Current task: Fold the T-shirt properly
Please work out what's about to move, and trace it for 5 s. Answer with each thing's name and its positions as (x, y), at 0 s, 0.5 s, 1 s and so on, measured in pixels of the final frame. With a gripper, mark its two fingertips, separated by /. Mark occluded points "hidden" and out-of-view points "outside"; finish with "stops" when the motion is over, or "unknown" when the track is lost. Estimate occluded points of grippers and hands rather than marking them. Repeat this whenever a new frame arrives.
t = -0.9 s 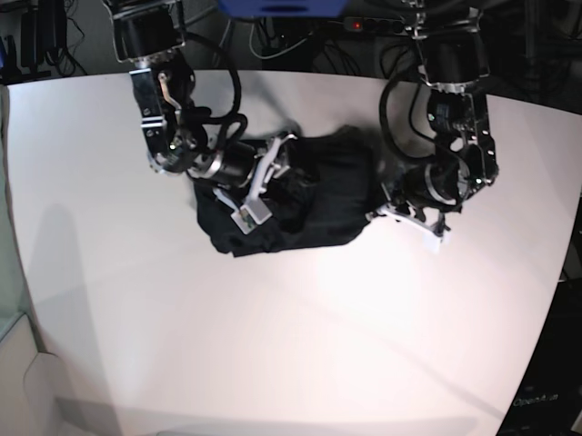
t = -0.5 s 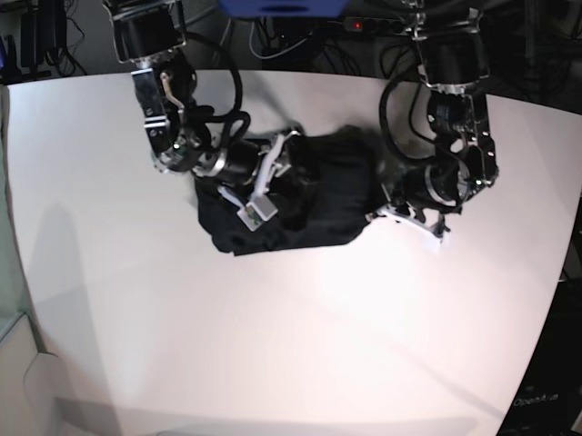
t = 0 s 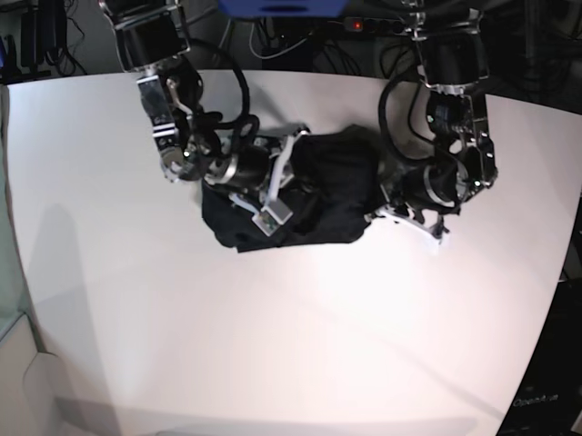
black T-shirt: (294, 191) (305, 195) (316, 199) (324, 198) (328, 197) (328, 197) (328, 196) (327, 195) (327, 194) (320, 193) (316, 193)
robot's left gripper: (374, 196)/(374, 196) (367, 200)/(367, 200) (368, 200)/(367, 200) (374, 200)/(373, 200) (393, 207)/(393, 207) (415, 206)/(415, 206) (467, 172)/(467, 172) (464, 168)/(464, 168) (463, 159)/(462, 159) (462, 158)/(462, 159) (454, 150)/(454, 150)
robot's right gripper: (320, 183)/(318, 185) (334, 214)/(332, 217) (395, 220)/(393, 223) (418, 213)/(416, 217) (410, 212)/(408, 216) (409, 211)/(407, 215) (408, 200)/(406, 202) (418, 185)/(416, 188) (408, 186)/(406, 189) (437, 153)/(423, 174) (424, 196)/(410, 219)

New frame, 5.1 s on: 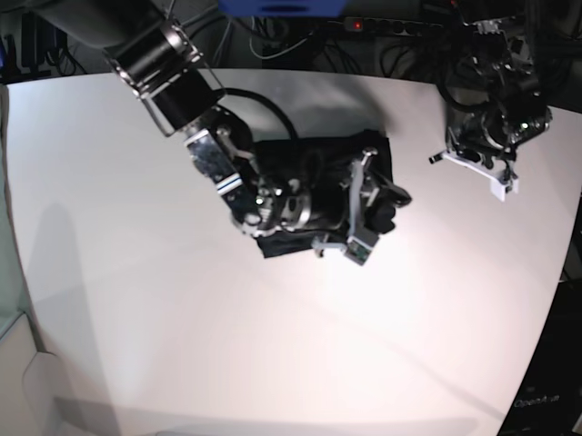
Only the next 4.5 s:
black T-shirt: (316, 193) (316, 193) (312, 194) (302, 198) (293, 202) stops
robot's left gripper: (451, 153)/(451, 153) (406, 155)/(406, 155) (376, 154)/(376, 154) (368, 275)/(367, 275) (433, 208)/(433, 208) (458, 122)/(458, 122) (437, 63)/(436, 63) (399, 13)/(399, 13) (389, 55)/(389, 55) (399, 42)/(399, 42)
robot's right gripper: (407, 199)/(394, 223) (287, 260)/(270, 279) (235, 217)/(230, 222) (286, 131)/(281, 135) (232, 158)/(227, 162) (164, 154)/(160, 157) (97, 86)/(96, 87) (136, 0)/(135, 0) (166, 8)/(165, 8) (171, 28)/(169, 28)

